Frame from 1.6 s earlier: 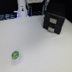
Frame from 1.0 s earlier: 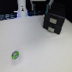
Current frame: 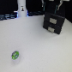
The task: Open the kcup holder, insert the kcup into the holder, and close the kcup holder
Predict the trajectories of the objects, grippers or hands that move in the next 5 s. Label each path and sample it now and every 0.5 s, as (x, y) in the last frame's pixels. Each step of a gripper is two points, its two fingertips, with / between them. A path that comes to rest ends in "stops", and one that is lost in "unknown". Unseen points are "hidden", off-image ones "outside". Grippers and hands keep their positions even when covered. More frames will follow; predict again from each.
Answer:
black K-cup holder drawer with silver handle: (54, 19) (54, 19) (54, 19) (54, 19) (54, 19) (54, 19) (54, 20) (54, 20) (54, 21) (53, 23) (53, 25)
robot gripper with teal fingertips: (44, 11)/(55, 13) (45, 14)/(56, 17) (47, 17)/(57, 20) (49, 20)/(58, 23) (49, 21)/(57, 25) (49, 22)/(57, 25) (49, 22)/(57, 25) (49, 22)/(57, 25) (49, 25)/(56, 27) (48, 28)/(55, 31) (46, 32)/(55, 35)

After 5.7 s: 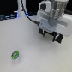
white K-cup with green lid: (16, 57) (16, 57) (16, 57) (16, 57) (16, 57) (16, 57) (16, 57) (16, 57) (16, 57) (16, 57) (18, 52)
robot gripper with teal fingertips: (44, 37)/(54, 41) (40, 37)/(52, 45) (34, 38)/(44, 50) (27, 42)/(34, 55) (20, 47)/(23, 59) (13, 52)/(13, 63) (13, 55)/(13, 66) (14, 55)/(13, 68) (14, 56)/(14, 65) (15, 54)/(14, 62) (16, 48)/(17, 56)

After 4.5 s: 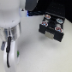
white K-cup with green lid: (16, 57) (18, 52) (25, 37) (34, 24) (44, 15) (51, 12) (55, 13) (58, 13) (57, 14) (56, 14) (54, 16)
robot gripper with teal fingertips: (15, 54)/(14, 62) (16, 48)/(17, 56) (24, 34)/(26, 41) (32, 20)/(36, 27) (41, 12)/(47, 17) (47, 10)/(55, 14) (52, 11)/(59, 13) (54, 11)/(62, 13) (54, 12)/(61, 14) (52, 13)/(59, 15) (51, 15)/(58, 17)

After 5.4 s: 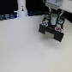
white K-cup with green lid: (54, 19) (53, 19) (53, 19) (53, 19) (53, 19) (53, 19) (52, 23) (52, 24) stops
robot gripper with teal fingertips: (51, 17)/(57, 19) (50, 17)/(57, 19) (50, 17)/(56, 19) (50, 17)/(56, 19) (50, 17)/(57, 19) (50, 17)/(57, 19) (48, 20)/(57, 23) (48, 20)/(59, 23) (48, 19)/(60, 21) (46, 21)/(59, 23) (43, 27)/(57, 31)

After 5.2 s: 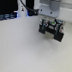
black K-cup holder drawer with silver handle: (52, 27) (52, 27) (52, 27) (52, 26) (53, 24) (54, 21) (54, 20) stops
robot gripper with teal fingertips: (43, 29)/(56, 34) (43, 35)/(56, 38) (44, 38)/(56, 40) (46, 37)/(56, 37) (49, 35)/(59, 34) (52, 31)/(60, 29) (53, 25)/(60, 23) (54, 23)/(60, 21) (55, 19)/(62, 17) (57, 16)/(63, 14) (57, 16)/(63, 14)

